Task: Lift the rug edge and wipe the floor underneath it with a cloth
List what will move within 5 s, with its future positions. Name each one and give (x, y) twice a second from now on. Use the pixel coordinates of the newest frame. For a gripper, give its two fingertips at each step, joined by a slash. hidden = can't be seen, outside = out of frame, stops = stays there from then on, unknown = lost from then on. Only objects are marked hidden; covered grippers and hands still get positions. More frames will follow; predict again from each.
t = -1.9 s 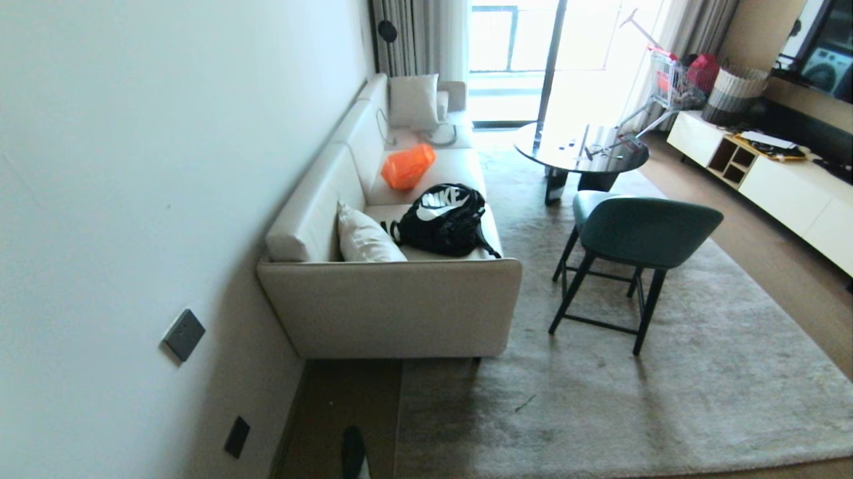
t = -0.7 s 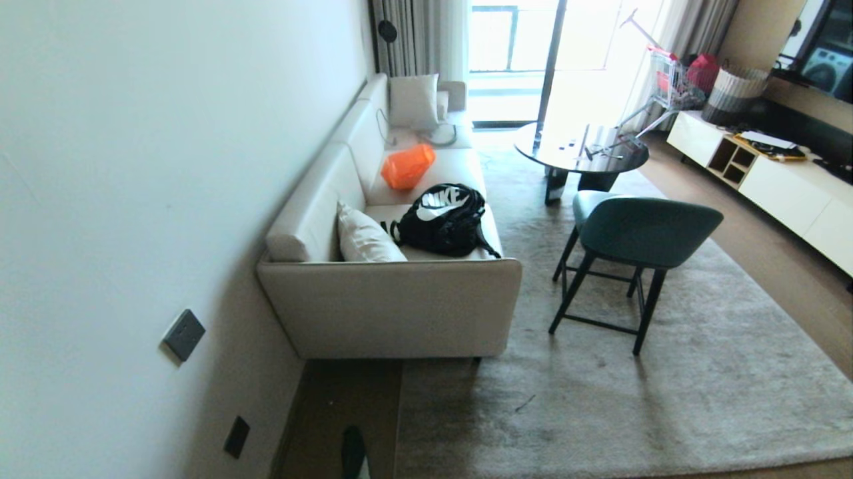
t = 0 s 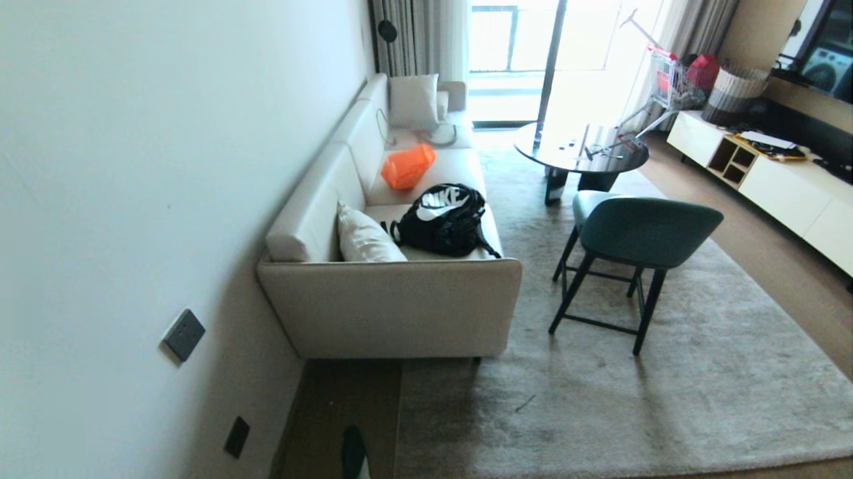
dark green and grey cloth: (355, 459) (355, 459) (355, 459) (355, 459) (355, 459) (354, 459) (354, 458) (353, 456) (351, 454) (349, 448) (347, 443)

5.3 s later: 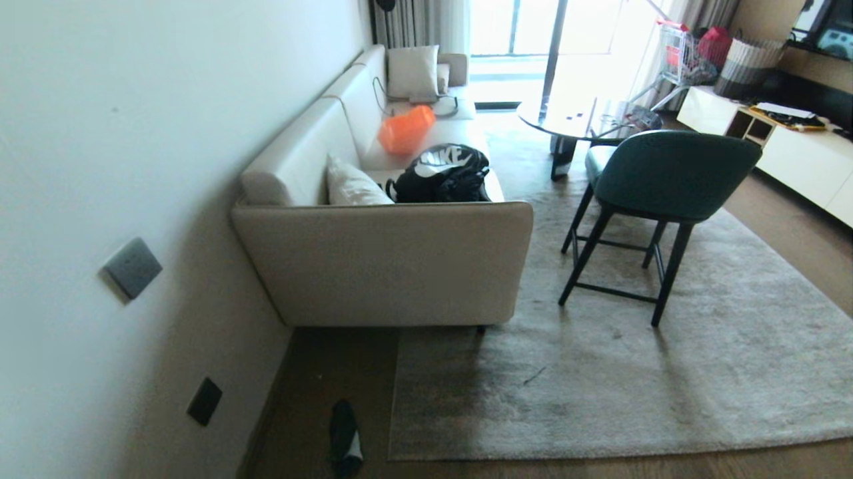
dark green and grey cloth: (345, 439) (340, 430) (335, 420) stops

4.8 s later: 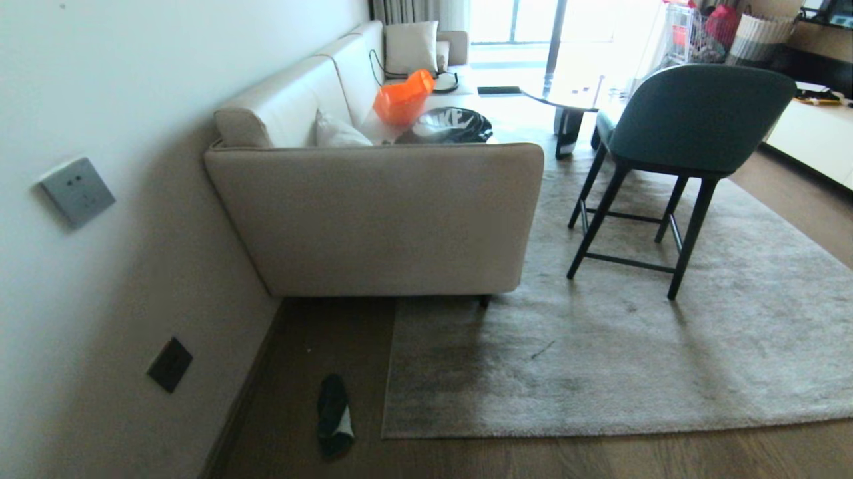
dark green and grey cloth: (335, 418) (334, 403) (332, 383) (329, 364) (326, 345) (322, 326) (316, 309) (309, 291) (299, 274) (288, 256) (274, 238)

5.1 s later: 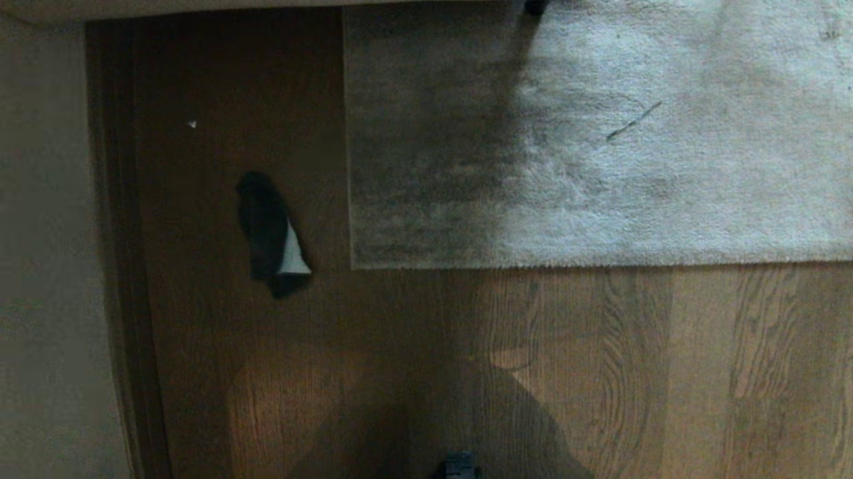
dark green and grey cloth: (272, 236) (252, 219) (240, 209) stops
robot's left gripper: outside outside outside outside outside outside outside outside outside (32, 467)/(35, 467) (69, 454)/(72, 454)

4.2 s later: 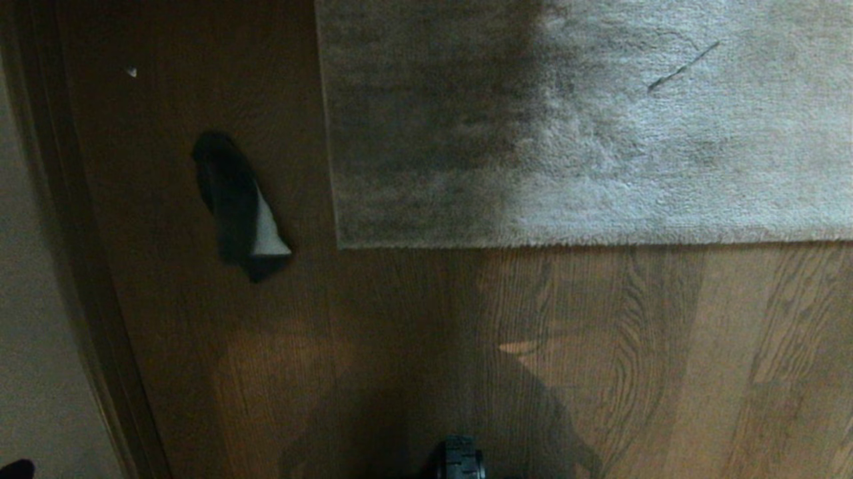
robot's left gripper: (7, 478)/(10, 478) (50, 460)/(53, 460) (78, 455)/(81, 455) (94, 461)/(97, 461) (110, 460)/(112, 460) (119, 471)/(128, 471) (122, 458)/(181, 460) (159, 411)/(228, 419) (206, 365)/(271, 379) (216, 339)/(282, 355) (241, 327)/(306, 346)

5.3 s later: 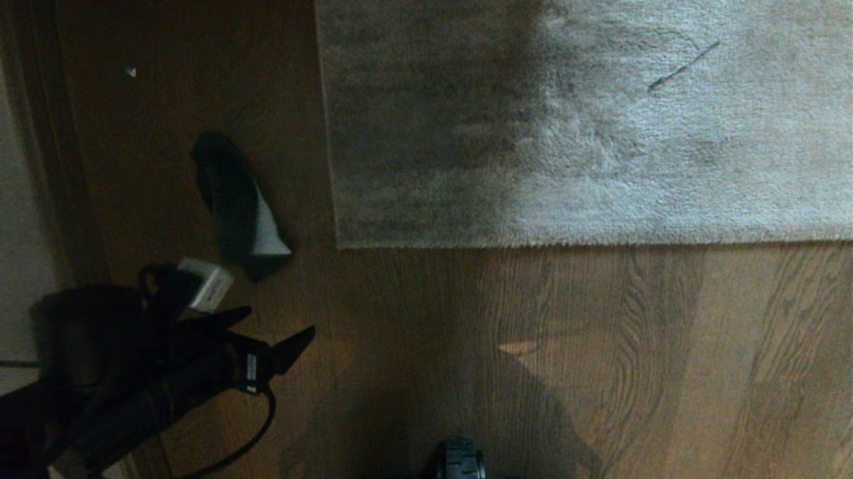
robot's left gripper: (250, 316)/(315, 332) (264, 285)/(328, 297) (250, 272)/(315, 282) (233, 243)/(299, 249) (232, 233)/(297, 239) (216, 223)/(282, 229) (218, 231)/(283, 236) (225, 238)/(287, 244) (243, 242)/(277, 245) (260, 242)/(263, 243) (247, 230)/(250, 230)

